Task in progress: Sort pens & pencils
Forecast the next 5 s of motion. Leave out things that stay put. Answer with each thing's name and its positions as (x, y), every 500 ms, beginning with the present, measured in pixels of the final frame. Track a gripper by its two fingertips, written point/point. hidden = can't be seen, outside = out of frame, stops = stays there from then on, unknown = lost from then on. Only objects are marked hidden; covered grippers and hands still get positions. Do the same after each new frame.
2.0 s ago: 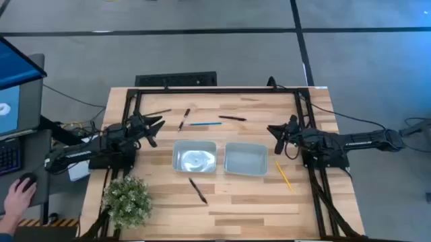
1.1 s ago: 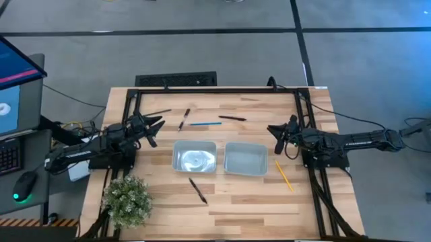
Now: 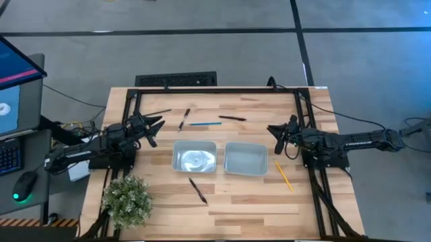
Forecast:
robot's right gripper: (266, 128)/(268, 126) (266, 128)/(268, 126) (266, 128)/(268, 126) (266, 128)/(268, 126) (267, 124)/(268, 122) (268, 121)/(269, 119) (268, 97)/(270, 95) (250, 80)/(252, 77) (237, 84)/(242, 78) (240, 97)/(248, 86) (241, 107)/(245, 95)

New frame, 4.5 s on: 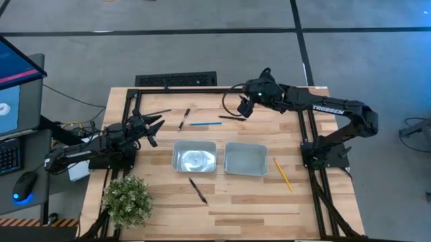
robot's right gripper: (240, 97)/(248, 86) (241, 107)/(245, 95) (239, 117)/(242, 106) (239, 126)/(241, 115) (239, 124)/(241, 114) (239, 128)/(242, 118) (239, 127)/(241, 121) stops

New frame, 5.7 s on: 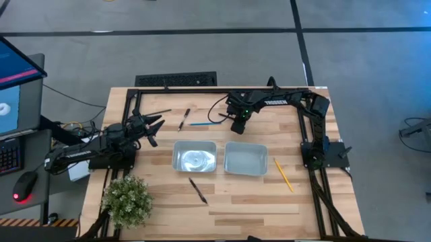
black pen: (232, 118) (232, 118) (232, 118) (231, 119) (230, 119) (236, 116) (240, 132) (242, 152) (243, 159) (242, 163) (242, 165)
robot's right gripper: (238, 125)/(239, 121) (237, 126)/(239, 120) (237, 126)/(239, 121) (236, 125)/(237, 123) (236, 124)/(237, 122) (243, 122)/(244, 120) (250, 136)/(251, 134) (251, 162)/(252, 159) (252, 164)/(253, 161) stops

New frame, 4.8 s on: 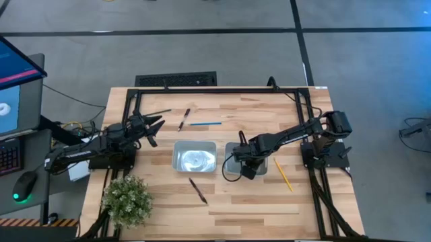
robot's right gripper: (251, 165)/(253, 161) (252, 165)/(256, 157) (271, 159)/(278, 153) (278, 173)/(286, 168) (282, 184)/(290, 180) (284, 187)/(292, 184) (285, 185)/(293, 182) (289, 184)/(294, 182) (292, 183)/(294, 182) (290, 182)/(293, 182) (285, 179)/(287, 179)

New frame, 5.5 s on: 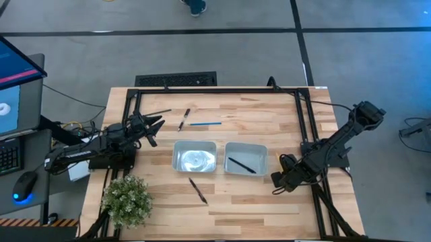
yellow pencil: (284, 169) hidden (269, 129) (248, 125) (220, 120) (197, 116) (190, 113) (185, 111) (185, 111) (185, 112) (186, 115)
robot's left gripper: (163, 117)/(165, 121) (163, 117)/(165, 120) (164, 118)/(166, 122) (142, 128)/(139, 133) (155, 120)/(153, 125) (162, 114)/(162, 117) (169, 106)/(168, 108) (180, 113)/(180, 116) (187, 113)/(187, 117) (187, 111)/(187, 114) (187, 112)/(187, 112)
robot's right gripper: (284, 180)/(287, 180) (288, 174)/(290, 173) (273, 145)/(275, 145) (238, 125)/(239, 123) (215, 129)/(216, 127) (198, 131)/(198, 129) (188, 130)/(188, 128) stops

